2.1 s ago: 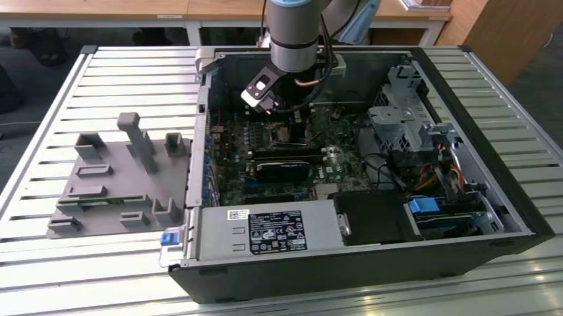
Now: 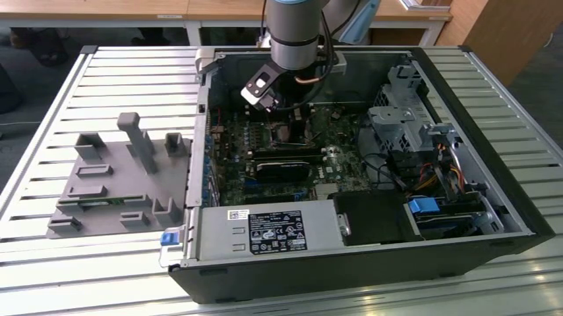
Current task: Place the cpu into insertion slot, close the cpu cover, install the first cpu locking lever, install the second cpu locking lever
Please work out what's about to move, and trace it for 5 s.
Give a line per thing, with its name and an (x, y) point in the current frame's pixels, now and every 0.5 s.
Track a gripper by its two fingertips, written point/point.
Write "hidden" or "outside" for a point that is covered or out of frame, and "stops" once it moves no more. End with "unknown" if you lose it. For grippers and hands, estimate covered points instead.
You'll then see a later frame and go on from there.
gripper: (294, 143)/(290, 126) (294, 142)/(291, 124) (294, 138)/(291, 126) (293, 133)/(292, 128) (293, 130)/(293, 130) (293, 129)/(293, 129) (293, 129)/(293, 128) (293, 128)/(293, 128) (293, 127)/(293, 127) (293, 126)/(293, 125) (294, 122)/(293, 122)

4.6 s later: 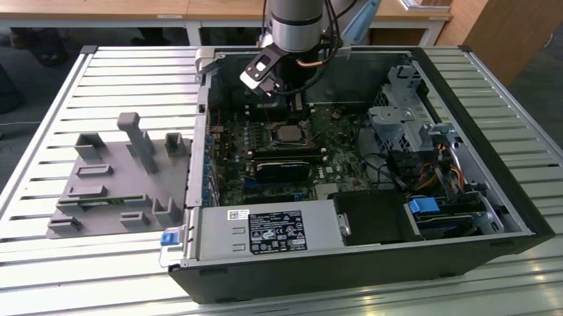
gripper: (293, 125)/(293, 125) (294, 121)/(294, 121) (294, 115)/(294, 115) (295, 115)/(295, 114) (295, 117)/(295, 116) (301, 117)/(301, 116) (303, 115)/(303, 114) (310, 114)/(310, 114) (315, 114)/(315, 114) (319, 114)/(319, 114) (322, 115)/(322, 114)

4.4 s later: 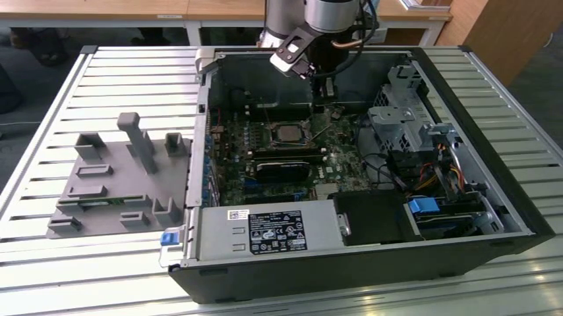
gripper: (318, 114)/(318, 114) (322, 115)/(322, 114) (325, 115)/(325, 115) (327, 115)/(327, 115) (329, 115)/(329, 115) (330, 115)/(330, 115) (331, 114)/(331, 114) (333, 114)/(333, 114) stops

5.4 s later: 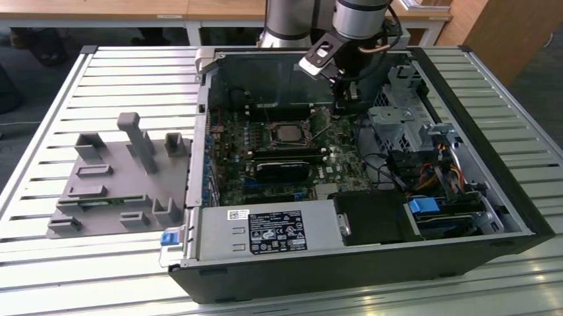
metal cpu socket cover: (321, 129) (321, 129) (321, 129) (319, 127) (317, 126) (314, 124) (310, 122) (304, 123) (294, 130) (289, 133) (289, 133)
gripper: (337, 116)/(337, 116) (337, 117)/(337, 117) (336, 118)/(336, 118) (333, 118)/(333, 118) (329, 119)/(329, 118) (325, 119)/(325, 119) (321, 119)/(321, 119) (317, 120)/(317, 120) (313, 121)/(313, 121) (309, 122)/(309, 122) (302, 124)/(302, 123)

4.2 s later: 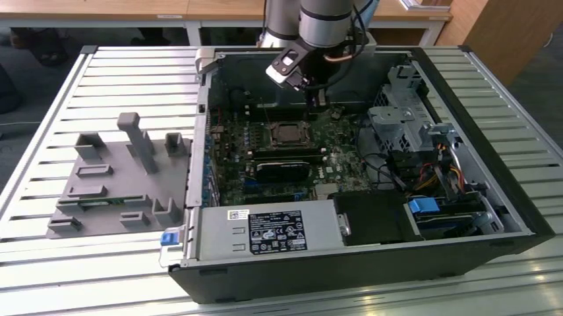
gripper: (311, 121)/(311, 121) (306, 123)/(306, 123) (300, 124)/(300, 123) (297, 124)/(297, 124) (295, 124)/(295, 124) (294, 124)/(294, 124) (294, 124)/(294, 124) (294, 124)/(294, 124) (294, 122)/(294, 121) (295, 116)/(295, 115) (296, 110)/(296, 110)

